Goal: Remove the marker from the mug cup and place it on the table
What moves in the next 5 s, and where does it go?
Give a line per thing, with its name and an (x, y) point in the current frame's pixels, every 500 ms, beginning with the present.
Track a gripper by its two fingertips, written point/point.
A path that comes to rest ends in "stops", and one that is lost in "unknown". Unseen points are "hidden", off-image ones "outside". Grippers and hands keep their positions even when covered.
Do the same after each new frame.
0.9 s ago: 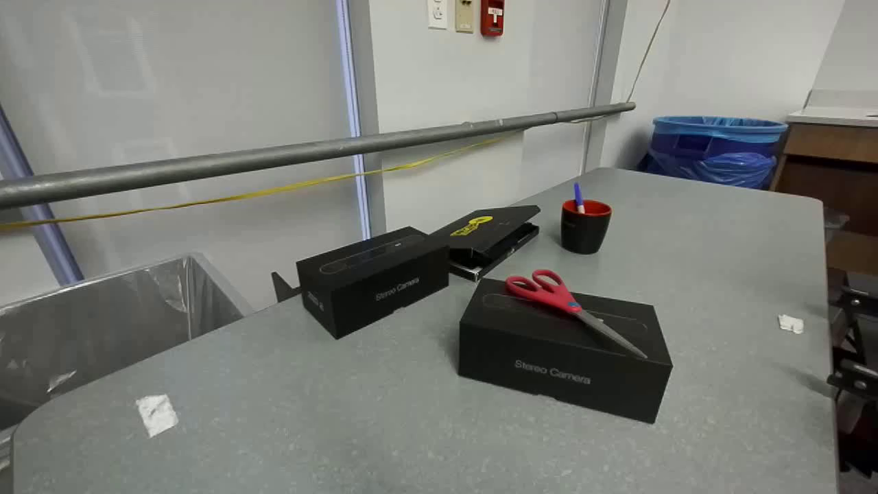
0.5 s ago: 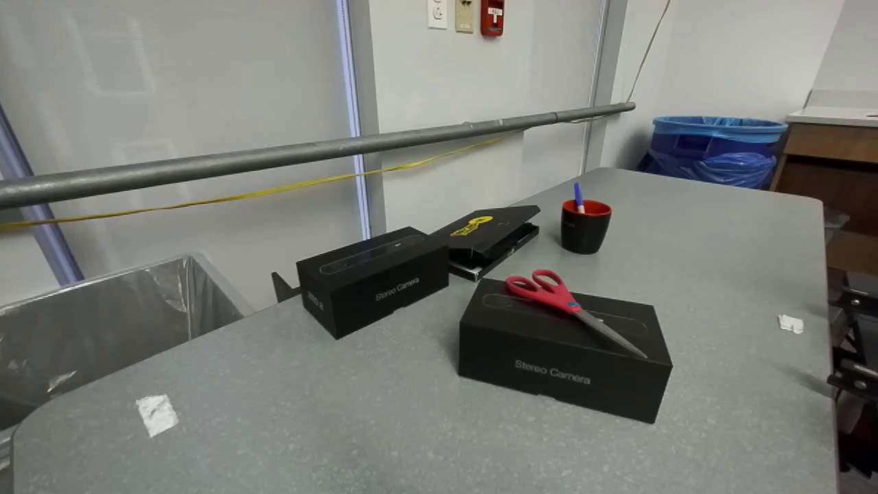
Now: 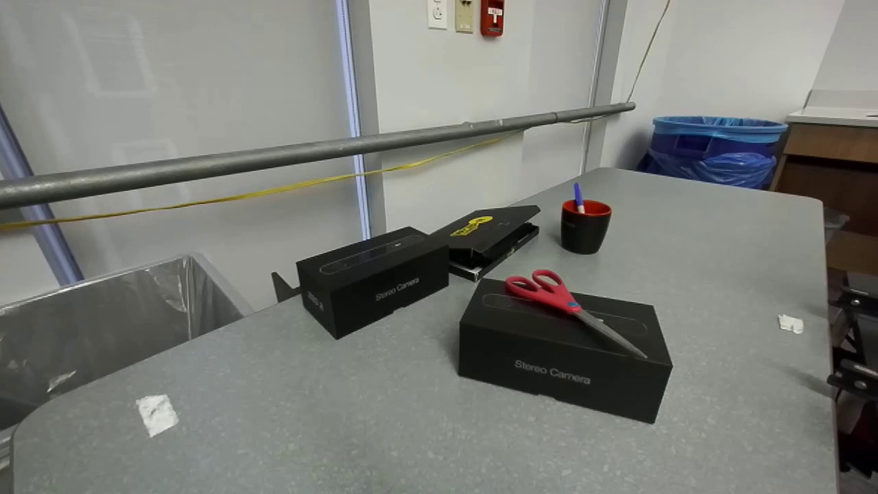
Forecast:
blue-capped marker: (582, 214) (582, 214) (582, 214) (582, 214) (582, 214) (582, 214) (582, 214) (582, 214) (582, 213) (584, 203) (594, 158)
gripper: outside (737, 32)/(715, 41) (727, 36)/(704, 45) (649, 123)/(615, 135) (616, 151)/(579, 163) (610, 161)/(569, 174) (605, 180)/(563, 191) (600, 184)/(559, 194) (585, 190)/(569, 193) (577, 180)/(573, 180) (587, 131)/(583, 132)

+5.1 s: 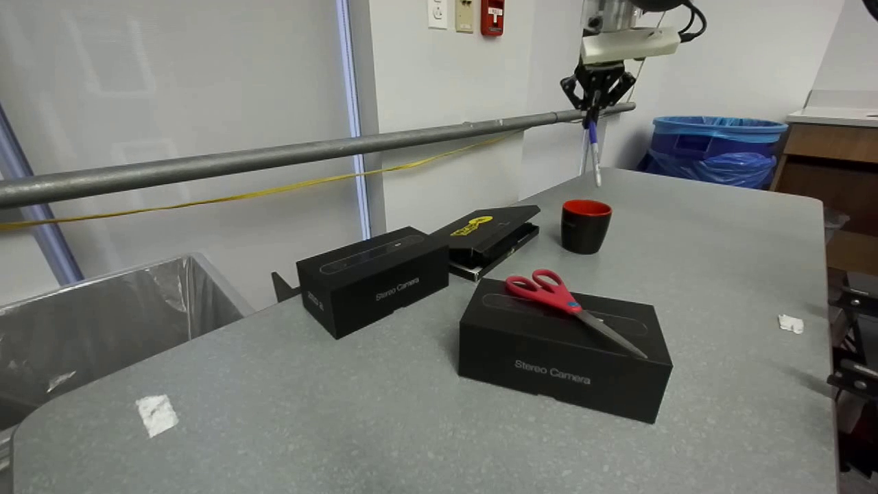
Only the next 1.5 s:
blue-capped marker: (595, 152) (621, 186) (641, 262) (630, 284)
gripper: (591, 125)/(587, 125) (600, 156)/(596, 157) (605, 232)/(602, 234) (595, 242)/(587, 250)

